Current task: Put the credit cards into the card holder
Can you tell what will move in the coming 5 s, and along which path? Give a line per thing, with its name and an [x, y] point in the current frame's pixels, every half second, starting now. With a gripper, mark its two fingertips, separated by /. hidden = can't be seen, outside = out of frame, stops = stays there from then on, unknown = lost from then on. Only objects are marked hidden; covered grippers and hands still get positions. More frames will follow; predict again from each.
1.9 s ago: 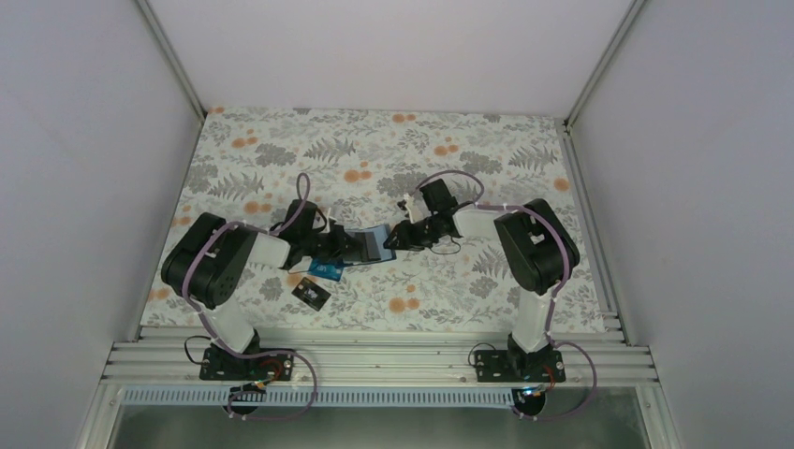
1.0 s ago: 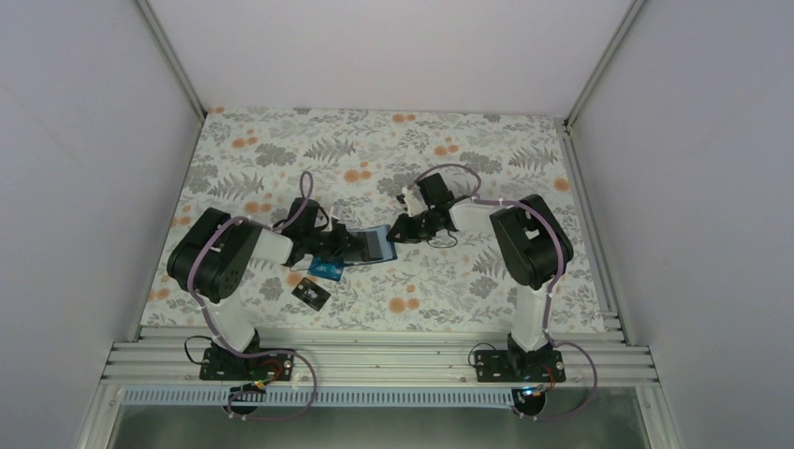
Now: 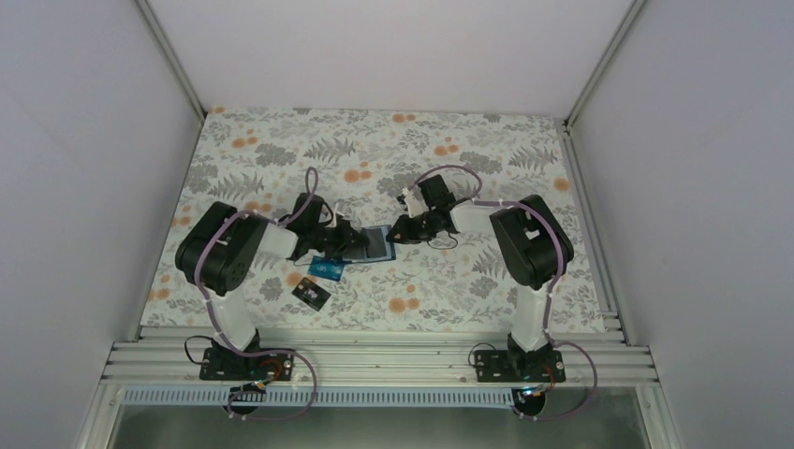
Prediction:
robot's left gripper: [368, 242]/[368, 242] [370, 242]/[370, 242] [371, 242]/[371, 241] [364, 243]/[370, 240] [359, 243]/[374, 237] [349, 239]/[371, 234] [362, 240]/[369, 239] stops
robot's right gripper: [387, 239]/[389, 240] [387, 240]/[389, 240] [388, 240]/[390, 240] [389, 243]/[392, 243] [388, 237]/[393, 237] [382, 238]/[392, 239] [382, 244]/[393, 245] [379, 245]/[388, 247] [378, 245]/[386, 247] [381, 224]/[392, 224] [380, 232]/[390, 232]

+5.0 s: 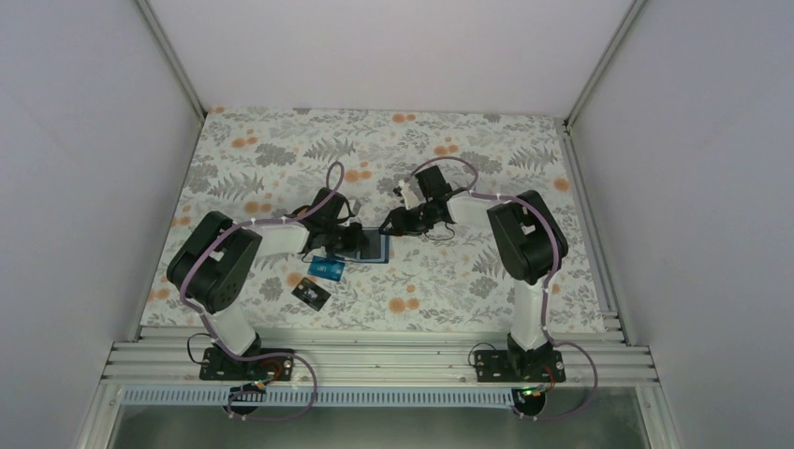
robot's left gripper: [366, 243]/[368, 243] [366, 244]/[368, 244] [367, 245]/[369, 245] [367, 246]/[369, 246] [360, 243]/[367, 242] [351, 240]/[361, 239] [338, 244]/[349, 243] [330, 245]/[341, 243] [324, 247]/[335, 245] [325, 246]/[335, 244] [299, 258]/[318, 253]
robot's right gripper: [380, 232]/[390, 232] [382, 237]/[391, 237] [381, 244]/[385, 245] [389, 246]/[390, 246] [389, 242]/[390, 242] [382, 240]/[382, 240] [367, 232]/[368, 232] [349, 233]/[350, 234] [346, 236]/[346, 236] [373, 249]/[381, 249] [374, 240]/[389, 238]

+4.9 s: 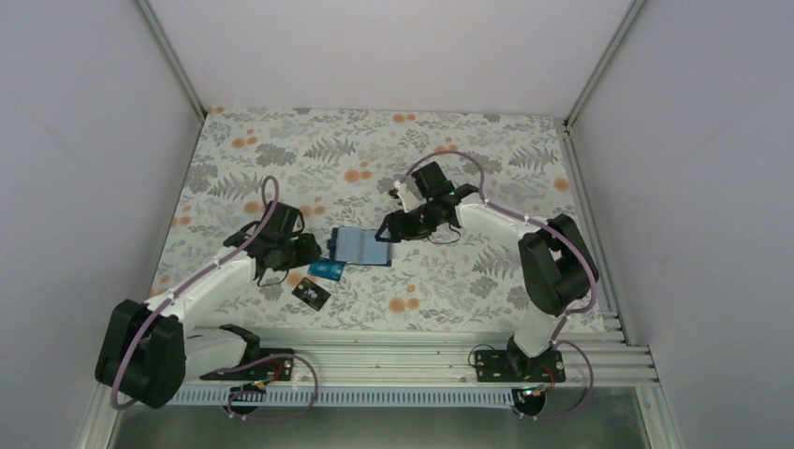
black VIP credit card: [311, 294] [313, 297] [315, 300] [316, 306] [314, 313] stops
robot's left gripper: [301, 255]/[320, 250] [289, 282]/[308, 274] [307, 278]/[325, 273] [323, 286]/[340, 282] [313, 292]/[331, 288] [311, 291]/[329, 287] [311, 292]/[329, 289] stops
robot's right gripper: [376, 239]/[392, 237] [352, 269]/[366, 262] [364, 281]/[379, 274] [370, 289]/[386, 285] [363, 303]/[379, 300] [349, 310]/[367, 309] [329, 337]/[349, 339] [314, 337]/[334, 343] [309, 332]/[325, 340] [307, 333]/[318, 339] [311, 334]/[314, 336]

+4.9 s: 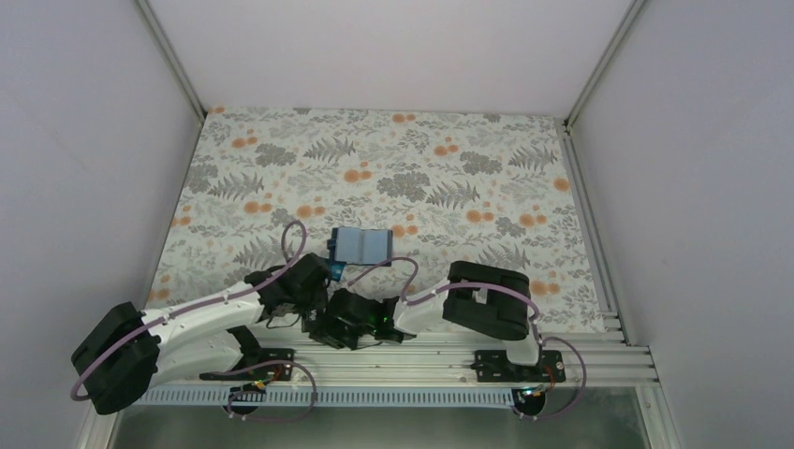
black VIP credit card: [313, 315] [314, 316] [314, 316] [313, 316] [313, 316] [312, 315] [313, 312] [322, 307] [333, 296] [347, 283] [380, 243]
robot's left gripper: [307, 296]/[326, 293] [309, 294]/[326, 290] [307, 301]/[325, 298] [309, 294]/[327, 291] [306, 288]/[324, 284] [311, 294]/[328, 290] [310, 293]/[327, 289] [310, 297]/[327, 292] [317, 297]/[332, 293] [319, 279]/[336, 275] [322, 241]/[341, 239]
robot's right gripper: [311, 335]/[314, 337] [304, 329]/[321, 339] [309, 333]/[318, 339] [307, 331]/[320, 339] [307, 329]/[320, 338] [306, 328]/[316, 335] [310, 330]/[314, 333] [334, 307]/[338, 309] [343, 294]/[344, 294] [352, 278]/[353, 279] [388, 238]/[389, 238]

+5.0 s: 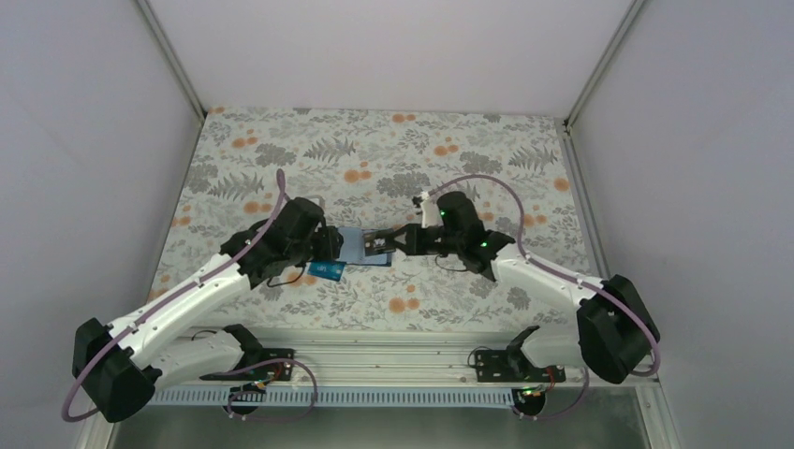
black VIP credit card: [381, 242] [384, 243] [383, 247] [383, 251] [383, 247] [380, 230] [376, 199] [375, 188] [375, 181] stops
robot's left gripper: [322, 241]/[341, 239] [342, 206]/[359, 212] [372, 215]/[381, 229] [380, 232]/[384, 241] [387, 242]/[387, 242] [381, 221]/[381, 221] [374, 189]/[374, 189] [371, 178]/[371, 178] [371, 171]/[371, 171] stops
robot's right gripper: [388, 238]/[389, 238] [395, 231]/[396, 231] [392, 239]/[392, 239] [393, 241]/[393, 241] [393, 242]/[393, 242] [396, 223]/[405, 211] [405, 203]/[421, 193] [403, 195]/[419, 190] [396, 194]/[402, 189] [386, 183]/[388, 180] [383, 182]/[383, 182]

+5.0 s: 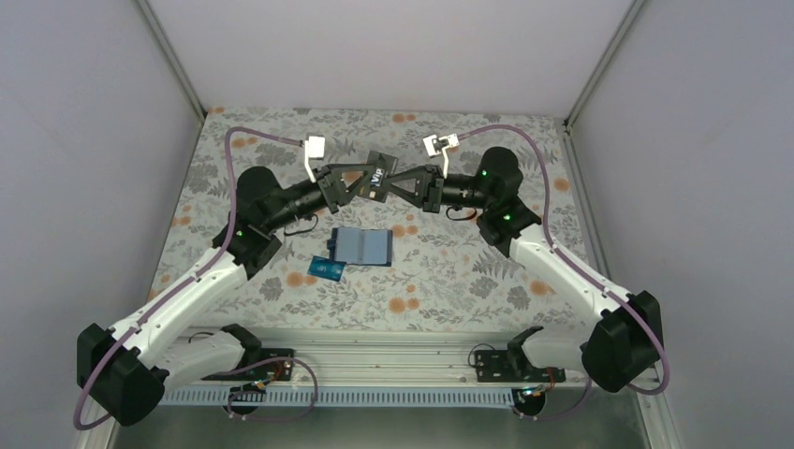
black VIP credit card: [378, 176] [378, 187] [389, 204] [388, 222] [378, 234] [370, 240] [369, 242] [367, 242] [366, 244] stops
robot's left gripper: [373, 168]/[373, 168] [352, 186]/[361, 187] [323, 197]/[354, 198] [336, 222]/[365, 223] [336, 236]/[358, 235] [340, 239]/[350, 238] [339, 243]/[347, 243] stops
robot's right gripper: [383, 182]/[383, 182] [385, 191]/[385, 191] [397, 209]/[397, 209] [393, 225]/[393, 226] [380, 240]/[381, 241] [373, 241]/[374, 242] [373, 244]/[374, 244] [371, 244]/[371, 244] stops

